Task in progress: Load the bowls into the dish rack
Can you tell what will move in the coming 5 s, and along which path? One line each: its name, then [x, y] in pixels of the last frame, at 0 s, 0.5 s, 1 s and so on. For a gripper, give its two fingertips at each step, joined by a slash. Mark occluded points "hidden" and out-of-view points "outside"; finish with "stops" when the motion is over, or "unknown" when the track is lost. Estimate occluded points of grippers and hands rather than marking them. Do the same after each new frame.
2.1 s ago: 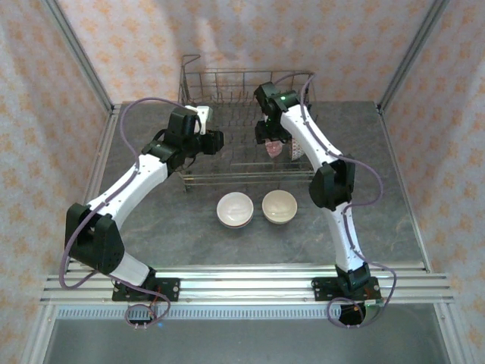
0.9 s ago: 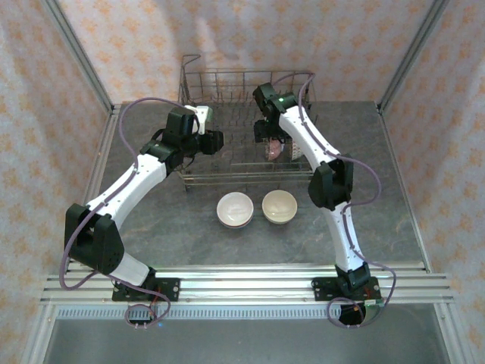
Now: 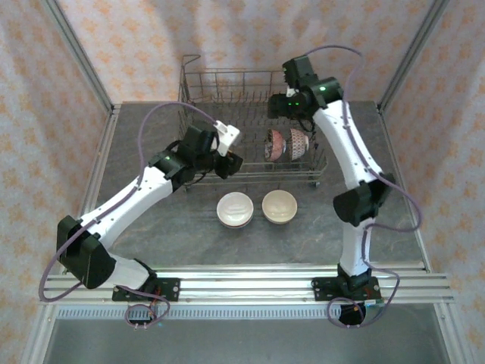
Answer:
cream bowl: [280, 207] [280, 207] hidden hidden hidden hidden hidden hidden [274, 153] [277, 148] [280, 143]
robot's left gripper: [233, 155]/[241, 160] [265, 193]/[268, 204] [279, 212]/[279, 222] [279, 218]/[279, 228] [278, 223]/[278, 227] [279, 223]/[279, 226] [277, 224]/[277, 226] [287, 203]/[287, 206] [284, 172]/[285, 174] [288, 162]/[289, 164] [291, 161]/[291, 164]
robot's right gripper: [274, 112]/[298, 112] [304, 136]/[330, 140] [322, 147]/[350, 153] [324, 149]/[353, 155] [323, 151]/[353, 157] [322, 151]/[352, 156] [320, 150]/[350, 156] [320, 139]/[343, 152] [301, 128]/[317, 143] [283, 136]/[298, 150] [279, 139]/[294, 153]

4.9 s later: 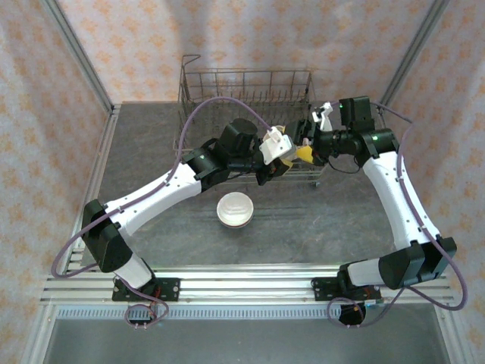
cream bowl: [280, 143] [280, 143] [280, 144] [280, 142] [275, 133] [271, 130] [269, 133] [265, 138] [260, 142] [258, 145] [257, 148]
robot's left gripper: [290, 161]/[291, 164] [291, 162]/[292, 164] [289, 163]/[290, 166] [287, 159]/[290, 166] [275, 145]/[282, 158] [224, 130]/[236, 134] [213, 139]/[225, 140] [212, 141]/[225, 142] [212, 144]/[224, 145] stops
robot's right gripper: [280, 138]/[295, 153] [276, 140]/[290, 153] [277, 144]/[289, 154] [277, 145]/[289, 155] [277, 135]/[290, 145] [257, 121]/[275, 125] [258, 128]/[277, 127] [252, 136]/[270, 132] [250, 138]/[268, 133] [248, 145]/[265, 142] [248, 144]/[266, 142]

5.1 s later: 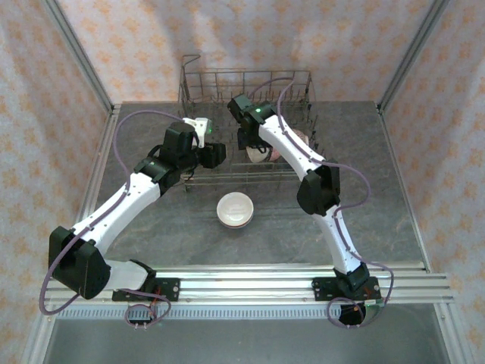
robot's left gripper: [211, 147]/[224, 148] [211, 148]/[224, 149] [211, 150]/[223, 151] [211, 150]/[224, 151] [211, 150]/[224, 151] [218, 149]/[230, 150] [220, 147]/[232, 148] [222, 148]/[234, 149] stops
robot's right gripper: [248, 145]/[266, 143] [247, 145]/[264, 143] [247, 145]/[265, 142] [247, 143]/[268, 140] [250, 141]/[269, 137] [260, 134]/[273, 129] [259, 134]/[269, 129] [257, 134]/[268, 128] [258, 134]/[269, 127] [261, 132]/[272, 126] [255, 141]/[263, 135]

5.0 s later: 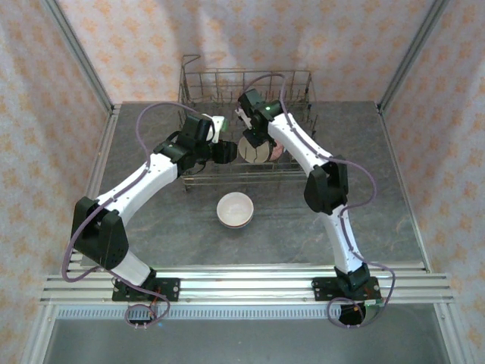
cream bowl: [254, 149] [254, 149] [254, 149] [254, 148] [255, 145] hidden hidden hidden hidden [262, 133] [261, 134]
robot's left gripper: [223, 149]/[235, 150] [223, 147]/[235, 148] [224, 147]/[236, 149] [225, 149]/[236, 150] [223, 147]/[234, 149] [222, 147]/[233, 149] [220, 151]/[231, 156] [238, 148]/[247, 161] [248, 144]/[252, 159] [257, 142]/[260, 157] [266, 148]/[266, 157]
robot's right gripper: [255, 141]/[263, 135] [261, 138]/[264, 135] [263, 137]/[264, 136] [264, 137]/[264, 137] [265, 133]/[266, 133] [267, 121]/[267, 120] [261, 102]/[262, 102] [271, 115]/[271, 115] [280, 122]/[280, 122] [281, 128]/[281, 128] [277, 130]/[279, 130]

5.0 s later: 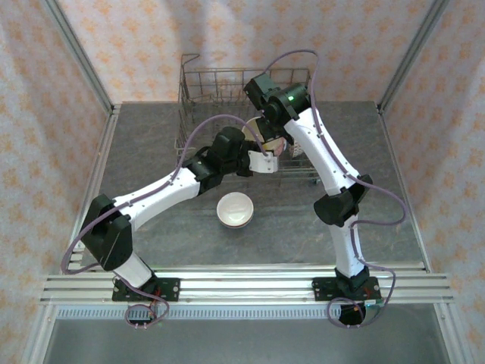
cream bowl: [261, 134] [261, 134] [261, 134] [260, 133] [255, 132] [257, 129] [260, 127] [265, 124] [270, 123] stops
robot's left gripper: [265, 148]/[266, 157] [267, 153]/[267, 154] [267, 153]/[267, 153] [267, 151]/[267, 151] [264, 147]/[264, 147] [266, 144]/[266, 144] [268, 138]/[268, 139] [271, 133]/[271, 133] [273, 134]/[274, 134] [273, 131]/[274, 131] [275, 129]/[275, 129]
robot's right gripper: [277, 130]/[279, 130] [278, 130]/[280, 130] [269, 126]/[284, 120] [267, 116]/[292, 114] [266, 113]/[289, 118] [261, 111]/[283, 117] [264, 113]/[286, 121] [263, 115]/[284, 124] [260, 116]/[281, 125] [261, 119]/[281, 128] [264, 122]/[281, 129]

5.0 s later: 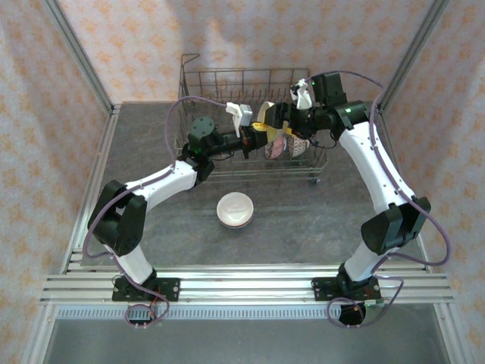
cream bowl: [271, 121] [270, 122] [269, 123] [268, 126] [267, 130] [261, 136] [261, 143] [259, 145] stops
robot's left gripper: [275, 129]/[275, 129] [275, 130]/[275, 131] [271, 125]/[277, 136] [239, 117]/[257, 130] [216, 125]/[238, 132] [206, 132]/[229, 138] [201, 135]/[224, 140] stops
robot's right gripper: [264, 122]/[281, 129] [266, 123]/[281, 129] [265, 122]/[281, 127] [262, 126]/[280, 128] [257, 126]/[275, 126] [251, 134]/[269, 132] [250, 141]/[268, 138] [250, 145]/[267, 142] stops

